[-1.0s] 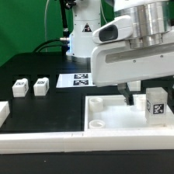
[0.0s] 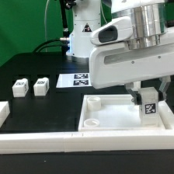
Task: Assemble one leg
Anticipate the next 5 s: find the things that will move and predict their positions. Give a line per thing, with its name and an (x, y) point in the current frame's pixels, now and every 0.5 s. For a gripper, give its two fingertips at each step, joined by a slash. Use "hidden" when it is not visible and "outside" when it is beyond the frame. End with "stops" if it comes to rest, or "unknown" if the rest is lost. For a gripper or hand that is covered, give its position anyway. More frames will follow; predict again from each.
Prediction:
white table leg with markers: (149, 106) (150, 106) (151, 106) (154, 106) (156, 107) (156, 107) (157, 107) (157, 107) (156, 107) (156, 107) (155, 107)
white square tabletop: (122, 113) (123, 113) (125, 114) stops
gripper: (142, 104)/(157, 101) (142, 103)/(158, 101) (143, 102)/(158, 102) (149, 100)/(158, 103) (151, 99)/(159, 104) (148, 98)/(172, 103) (140, 104)/outside (142, 105)/outside (149, 104)/(166, 102) (148, 104)/(164, 103) (149, 103)/(163, 105)

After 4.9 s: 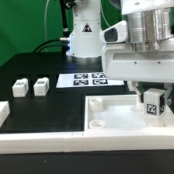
gripper: (148, 103)/(163, 104) (153, 101)/(162, 105) (157, 102)/(158, 107) (157, 101)/(160, 109) (147, 99)/outside (139, 102)/outside (141, 103)/(172, 102) (148, 103)/(164, 102) (148, 102)/(164, 103) (152, 100)/(164, 104) (159, 99)/(161, 105)

